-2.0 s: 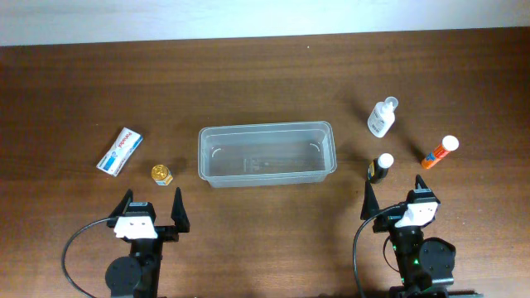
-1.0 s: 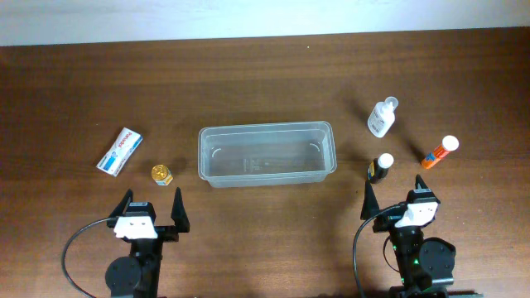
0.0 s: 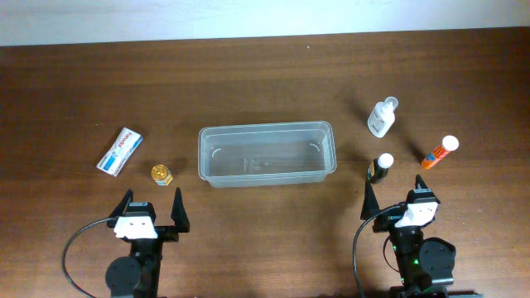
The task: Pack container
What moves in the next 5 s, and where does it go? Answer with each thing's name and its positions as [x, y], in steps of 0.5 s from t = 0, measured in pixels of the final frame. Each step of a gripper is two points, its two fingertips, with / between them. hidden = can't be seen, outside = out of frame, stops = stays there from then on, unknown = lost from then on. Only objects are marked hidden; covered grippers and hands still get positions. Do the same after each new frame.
robot's right gripper: [369, 182]/[411, 178] [369, 182]/[411, 178] [369, 182]/[411, 178] [369, 182]/[411, 178] [369, 182]/[411, 178] [369, 182]/[411, 178] [377, 174]/[423, 169] [388, 138]/[438, 135] [372, 156]/[417, 155] [363, 115]/[407, 117] [378, 85]/[418, 92]

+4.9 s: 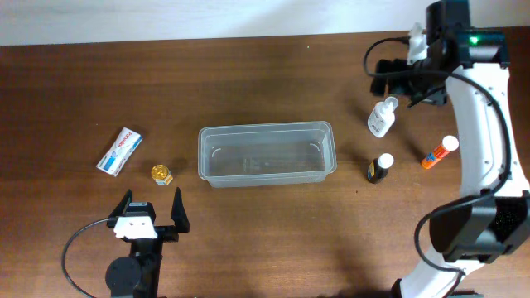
white bottle with clear cap: [382, 118] [382, 118] [382, 118] [382, 118] [384, 118] [383, 123] [380, 114] [353, 104] [321, 121] [308, 137] [320, 146]
robot's right gripper: [374, 88]/[414, 95] [371, 95]/[409, 97] [365, 108]/[400, 108] [367, 112]/[399, 111] [376, 115]/[389, 114] [378, 118]/[386, 118] [381, 102]/[390, 103] [340, 96]/[350, 96] [308, 101]/[317, 100] [302, 137]/[311, 135] [312, 141]/[322, 140]

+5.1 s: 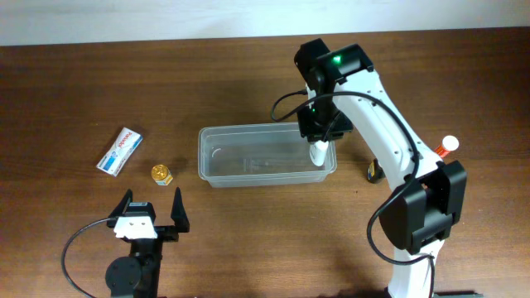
robot's right gripper: [313, 142]/[322, 141] [307, 142]/[317, 142] [305, 146]/[314, 146] [305, 148]/[314, 148] [307, 148]/[319, 147] [310, 138]/[326, 138] [336, 122]/[362, 123] [383, 117]/[422, 121] [386, 148]/[421, 156] [370, 156]/[401, 164] [364, 159]/[392, 166]

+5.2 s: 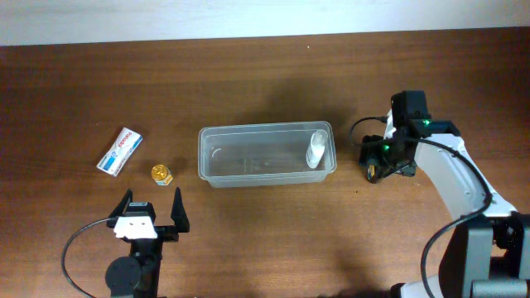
dark bottle with white cap: [379, 169] [379, 169] [383, 173] [371, 156] [348, 124] [303, 135] [294, 146] [292, 150] [291, 149] [294, 151] [296, 154]
robot's right gripper: [362, 160]/[390, 166] [368, 166]/[383, 170] [374, 173]/[382, 174] [384, 153]/[394, 155] [335, 121]/[345, 120] [289, 132]/[299, 130] [284, 144]/[293, 143] [285, 148]/[294, 147] [284, 147]/[293, 147] [291, 149]/[302, 149] [289, 152]/[302, 151]

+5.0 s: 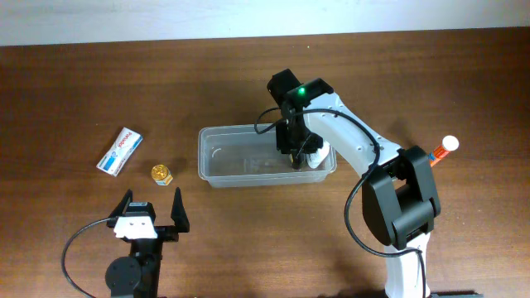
orange tube with white cap: [440, 152] [440, 152] [440, 152] [440, 152] [440, 152] [440, 152] [440, 152] [434, 152] [423, 146] [395, 118] [350, 132]
robot's right gripper: [289, 152]/[302, 151] [283, 136]/[299, 135] [327, 88]/[361, 90] [425, 97]/[456, 112] [438, 120]/[466, 137] [431, 127]/[459, 143] [426, 143]/[447, 155] [433, 147]/[438, 150] [417, 140]/[424, 143] [388, 114]/[396, 115] [342, 129]/[350, 129]

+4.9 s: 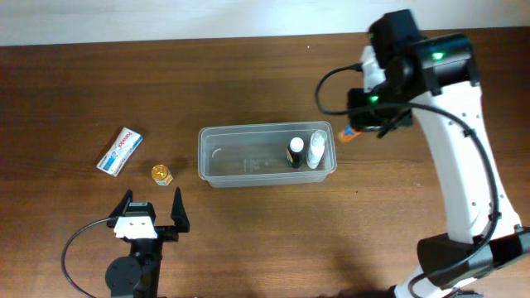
orange tube with white cap: [357, 128] [321, 147] [315, 160] stops
robot's right gripper: [351, 126]/[359, 126] [319, 148]/[327, 147] [312, 163]/[320, 162] [311, 167]/[320, 166] [308, 162]/[325, 159] [312, 143]/[331, 140] [338, 125]/[363, 123] [389, 110]/[423, 115] [395, 103]/[443, 114] [417, 99]/[464, 115] [446, 104]/[492, 125]

